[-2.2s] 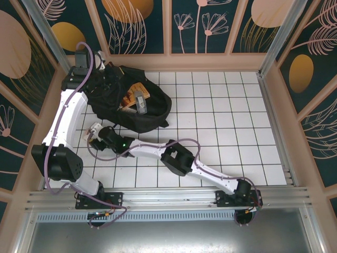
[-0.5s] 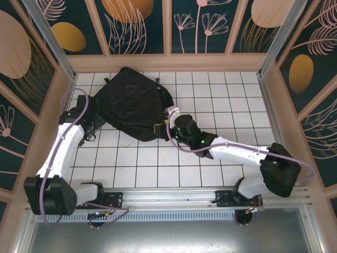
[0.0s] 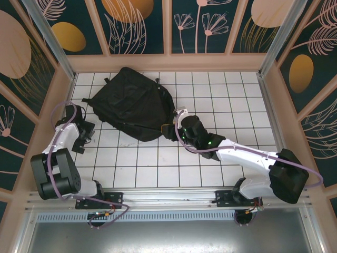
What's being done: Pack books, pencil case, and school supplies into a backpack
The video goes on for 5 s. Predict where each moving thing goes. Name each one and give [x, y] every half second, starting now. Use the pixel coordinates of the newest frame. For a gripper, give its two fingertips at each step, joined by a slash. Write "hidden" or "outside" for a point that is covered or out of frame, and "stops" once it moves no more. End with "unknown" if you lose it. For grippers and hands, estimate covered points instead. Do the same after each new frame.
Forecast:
left gripper: [94, 125]/[83, 153] [92, 121]/[88, 148] [90, 123]/[93, 147] [90, 127]/[95, 145] [92, 129]/[95, 141] [92, 128]/[95, 144] [102, 126]/[100, 147] [111, 122]/[100, 146] [96, 121]/[79, 146] [95, 127]/[78, 149] [95, 127]/[81, 144]
right gripper: [162, 125]/[163, 133] [161, 128]/[162, 135] [160, 132]/[161, 138] [161, 134]/[162, 138] [161, 133]/[162, 138] [161, 132]/[162, 138] [168, 126]/[169, 134] [177, 118]/[178, 129] [182, 127]/[183, 137] [184, 129]/[185, 138] [184, 130]/[185, 138]

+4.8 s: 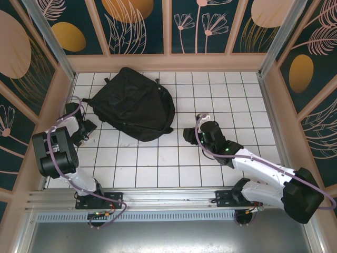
black backpack: [133, 104] [133, 104] [133, 104] [133, 104] [133, 104] [132, 105] [130, 106] [127, 105] [124, 105] [123, 105] [121, 106]
small pink and white stationery item: [88, 140] [89, 139] [90, 138] hidden [112, 129] [114, 129] [121, 129] [133, 128] [143, 126] hidden hidden
left gripper: [96, 126]/[79, 145] [95, 127]/[83, 143] [94, 128]/[86, 140] [101, 125]/[100, 135] [109, 125]/[112, 133] [113, 125]/[117, 133] [121, 124]/[125, 133] [135, 124]/[138, 134] [144, 124]/[147, 135] [140, 125]/[142, 134] [135, 124]/[137, 134]
right gripper: [184, 130]/[185, 138] [184, 130]/[185, 138] [182, 127]/[183, 136] [165, 107]/[166, 116] [155, 98]/[155, 107] [153, 102]/[153, 108] [147, 100]/[148, 104] [136, 91]/[138, 91] [128, 84]/[130, 81] [127, 85]/[129, 82] [125, 86]/[127, 83]

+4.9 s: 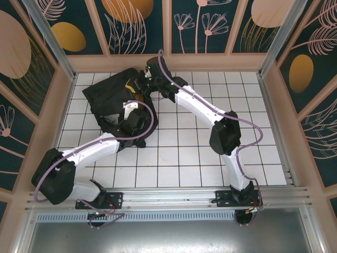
black backpack: [122, 105] [118, 107] [126, 107] [133, 107] [164, 117] [176, 122] [177, 122] [176, 122] [176, 122] [175, 122] [171, 128]
small pink and white stationery item: hidden hidden hidden [141, 138] [163, 148] [165, 152] [162, 151] [160, 151] [161, 151] [163, 152] [152, 156]
left gripper: [136, 125]/[138, 134] [129, 119]/[133, 132] [132, 117]/[136, 128] [134, 115]/[138, 123] [133, 114]/[136, 124] [140, 108]/[144, 117] [146, 111]/[149, 119] [149, 125]/[151, 131] [149, 131]/[150, 137] [147, 135]/[148, 140] [144, 136]/[146, 140]
right gripper: [126, 86]/[128, 83] [122, 86]/[124, 84] [137, 93]/[140, 90] [153, 99]/[155, 96] [179, 110]/[181, 108] [187, 120]/[189, 117] [185, 119]/[187, 116] [183, 114]/[185, 112] [179, 117]/[180, 117] [175, 124]/[175, 128] [170, 126]/[170, 130]

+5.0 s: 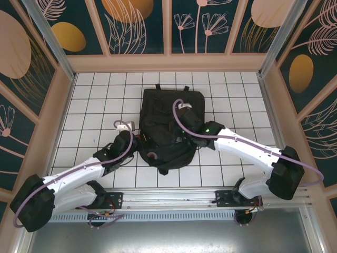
small pink and white stationery item: [152, 156] [161, 154] hidden hidden [156, 157] hidden hidden hidden hidden hidden hidden
left gripper: [144, 136]/[146, 140] [143, 136]/[145, 140] [142, 137]/[144, 141] [142, 137]/[143, 141] [140, 137]/[142, 142] [139, 138]/[141, 143] [139, 139]/[140, 144] [139, 141]/[141, 146] [137, 142]/[139, 146] stops
right gripper: [170, 126]/[170, 130] [179, 131]/[179, 135] [182, 128]/[182, 134] [152, 137]/[153, 144] [143, 135]/[143, 142] [144, 133]/[145, 140] [149, 134]/[150, 139] [150, 133]/[151, 139] [145, 134]/[147, 141] [141, 137]/[143, 143] [137, 139]/[139, 146]

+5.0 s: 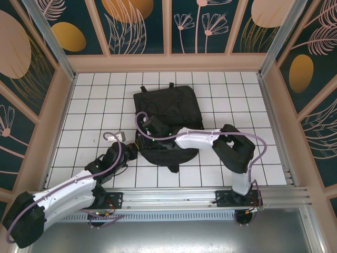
left gripper: [137, 143]/[138, 148] [137, 142]/[140, 147] [137, 117]/[141, 124] [143, 117]/[146, 122] [146, 117]/[148, 121] [145, 116]/[146, 120] stops
right gripper: [137, 139]/[139, 146] [138, 139]/[141, 145] [146, 140]/[147, 145] [149, 142]/[150, 147] [154, 146]/[156, 151] [163, 152]/[164, 157] [160, 147]/[162, 154] [156, 144]/[158, 151] [153, 142]/[153, 148] [151, 142]/[152, 147] [156, 146]/[157, 153]

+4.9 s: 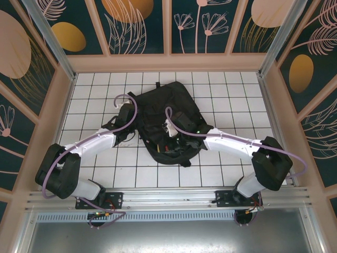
black backpack: [169, 123] [170, 123] [170, 123] [170, 123] [170, 123] [173, 122] [173, 122] [173, 122] [171, 121] [169, 120] [165, 117]
left gripper: [143, 115]/[144, 119] [143, 114]/[144, 119] [143, 114]/[144, 118] [143, 113]/[145, 118] [143, 114]/[145, 119] [145, 115]/[147, 120] [146, 115]/[147, 119] [146, 115]/[148, 119] [141, 106]/[143, 113] [134, 95]/[138, 105] [133, 110]/[138, 119]
right gripper: [158, 146]/[158, 152] [150, 147]/[152, 155] [148, 144]/[150, 152] [148, 140]/[148, 146] [150, 140]/[150, 145] [155, 141]/[155, 146] [148, 142]/[148, 148] [148, 146]/[150, 154] [148, 142]/[149, 149] [147, 135]/[147, 141] [137, 129]/[138, 135]

